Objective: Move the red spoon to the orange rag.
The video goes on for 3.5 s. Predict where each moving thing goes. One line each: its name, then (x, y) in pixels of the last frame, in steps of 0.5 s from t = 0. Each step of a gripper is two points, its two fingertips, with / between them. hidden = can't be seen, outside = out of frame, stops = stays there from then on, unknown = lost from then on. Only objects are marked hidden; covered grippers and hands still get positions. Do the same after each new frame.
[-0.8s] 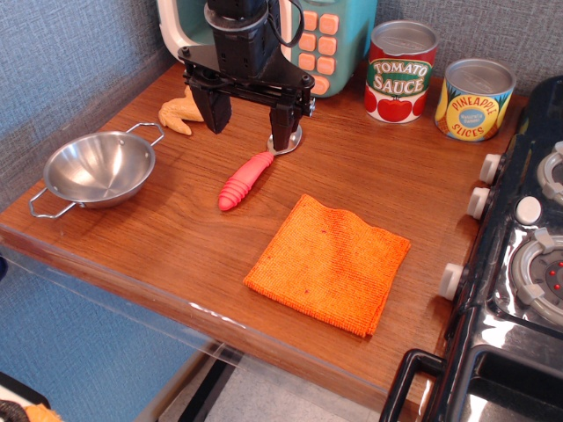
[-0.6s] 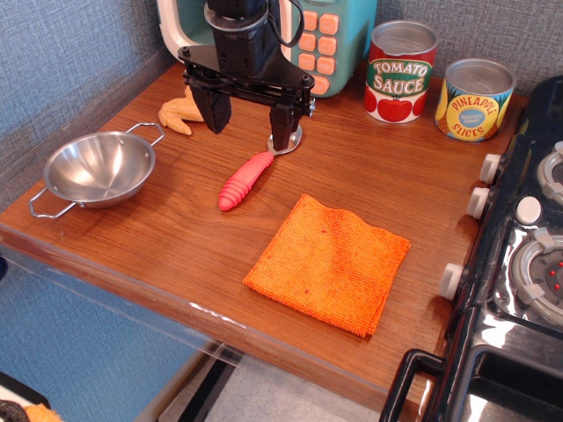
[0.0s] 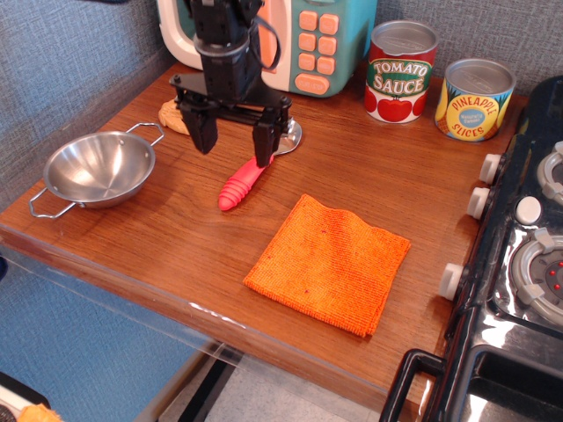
red-handled spoon: (259, 168) (253, 166) (246, 163) (246, 164) (280, 179) (304, 237) (308, 268) (309, 274)
black robot gripper: (205, 153)/(263, 167) (208, 172)/(260, 185) (215, 176)/(255, 186) (228, 179)/(257, 186) (259, 193)/(293, 200) (276, 255)/(312, 268) (275, 274)/(326, 293) (241, 231)/(307, 253)

